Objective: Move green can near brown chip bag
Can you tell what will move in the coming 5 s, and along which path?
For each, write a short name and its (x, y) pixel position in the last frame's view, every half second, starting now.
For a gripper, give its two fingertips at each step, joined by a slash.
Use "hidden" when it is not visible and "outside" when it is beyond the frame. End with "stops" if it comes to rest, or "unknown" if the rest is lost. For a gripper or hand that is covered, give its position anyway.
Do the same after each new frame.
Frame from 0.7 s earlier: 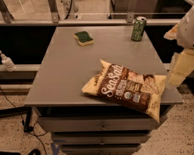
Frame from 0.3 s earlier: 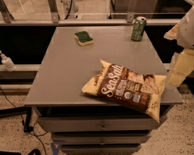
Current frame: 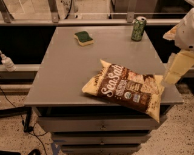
robot gripper: (164, 85)/(164, 37) (151, 75)/(160, 34) (141, 63)/(157, 29) (135, 51)/(156, 24) (134, 46)/(156, 25) (132, 44)/(154, 26) (130, 43)/(151, 27) (129, 41)/(147, 27) (128, 38)/(144, 26) (129, 34)/(139, 26) (131, 33)/(137, 28)

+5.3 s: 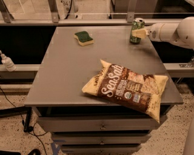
green soda can: (137, 31) (137, 35) (137, 40) (138, 46) (136, 50) (133, 53) (130, 56) (127, 55) stops
robot gripper: (132, 33)/(138, 28) (133, 37)/(138, 31) (134, 43)/(139, 36) (136, 50)/(140, 40) (136, 54)/(139, 43) (133, 58)/(135, 46) (131, 62)/(132, 49) (130, 62)/(129, 47) (132, 65)/(127, 43) (141, 66)/(130, 40) (145, 61)/(141, 36)

